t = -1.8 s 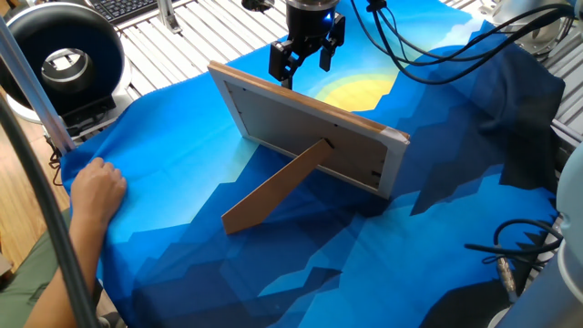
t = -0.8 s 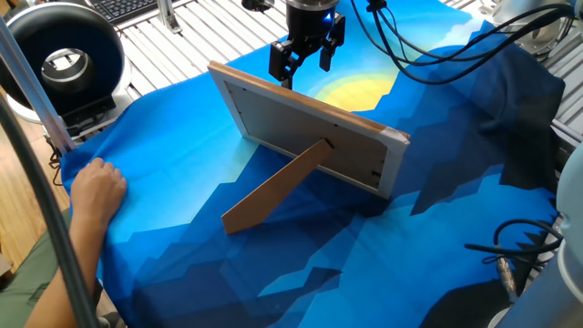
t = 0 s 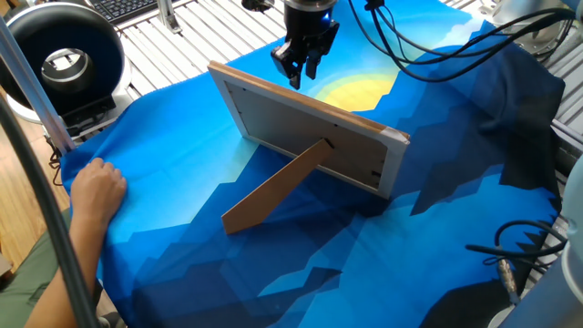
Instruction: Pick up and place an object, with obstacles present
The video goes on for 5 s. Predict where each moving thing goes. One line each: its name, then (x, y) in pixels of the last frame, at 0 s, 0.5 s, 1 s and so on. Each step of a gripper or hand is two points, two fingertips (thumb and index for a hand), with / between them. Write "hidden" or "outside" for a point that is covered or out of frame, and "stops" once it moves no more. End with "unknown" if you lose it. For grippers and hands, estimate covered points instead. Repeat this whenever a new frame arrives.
human hand: (80, 175)/(97, 159) (80, 175)/(97, 159) (80, 175)/(97, 159) (80, 175)/(97, 159) (80, 175)/(97, 159) (80, 175)/(97, 159) (74, 173)/(89, 158) (64, 171)/(76, 157) outside outside (42, 180)/(54, 164)
gripper: (298, 82)/(299, 81) (299, 81)/(299, 80) (304, 85)/(305, 85) (310, 96)/(310, 95) (318, 100)/(319, 100) (325, 85)/(325, 85) (321, 85)/(322, 84) (305, 95)/(310, 91) (297, 103)/(310, 91) stops

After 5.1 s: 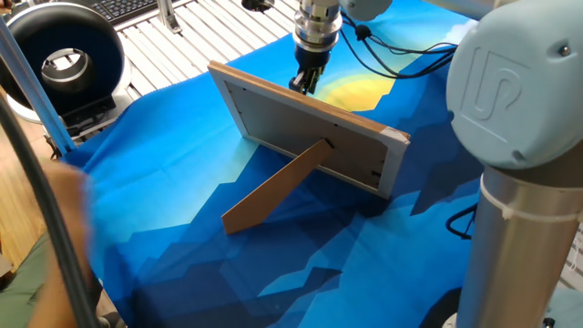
small wooden cube: hidden hidden hidden hidden hidden (330, 76) (317, 76) (303, 73) (311, 60) (294, 58) (269, 67)
human hand: (42, 180)/(54, 164) (78, 186)/(88, 171) (93, 189)/(102, 174) stops
gripper: (294, 106)/(307, 91) (296, 109)/(309, 94) (298, 113)/(310, 101) (308, 107)/(308, 107) (315, 96)/(315, 96) (324, 80)/(324, 80) (316, 79)/(316, 79) (296, 77)/(296, 77) (305, 63)/(305, 63) (298, 53)/(298, 52) (256, 73)/(256, 73)

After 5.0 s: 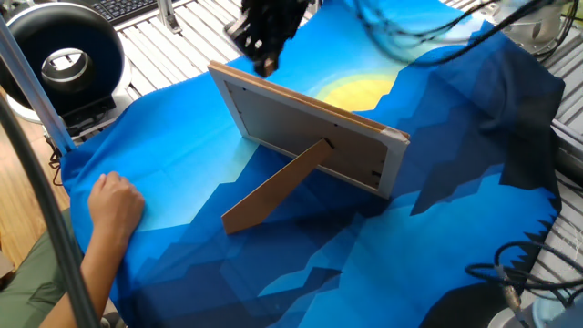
small wooden cube: (269, 67) (239, 100) (225, 121) (221, 133) (222, 137) (212, 156) (178, 211) hidden hidden hidden hidden
human hand: (93, 190)/(103, 175) (96, 188)/(107, 172) (97, 188)/(109, 172) (97, 189)/(108, 173) (97, 189)/(108, 173) (97, 189)/(109, 173) (107, 195)/(123, 179) (130, 210)/(156, 194) (130, 211)/(153, 197) (128, 210)/(147, 197) outside
gripper: (258, 71)/(259, 71) (229, 102)/(230, 102) (219, 122)/(220, 122) (206, 139)/(225, 129) (202, 146)/(228, 130) (201, 148)/(231, 128) (202, 147)/(231, 128) (206, 130)/(229, 115) (220, 96)/(241, 83) (246, 62)/(261, 53) (291, 38)/(299, 32)

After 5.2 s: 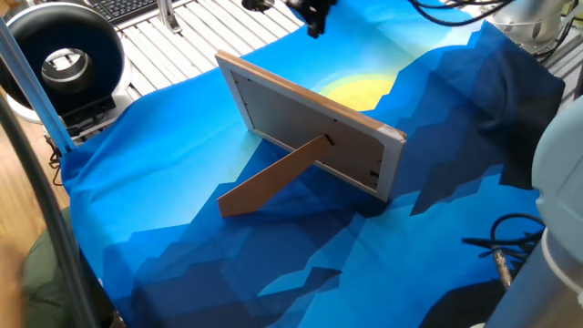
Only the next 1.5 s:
human hand: outside (0, 251)/(9, 237) (89, 181)/(103, 173) (208, 89)/(228, 87)
gripper: (310, 38)/(317, 33) (315, 54)/(316, 53) (312, 64)/(312, 64) (312, 65)/(313, 65)

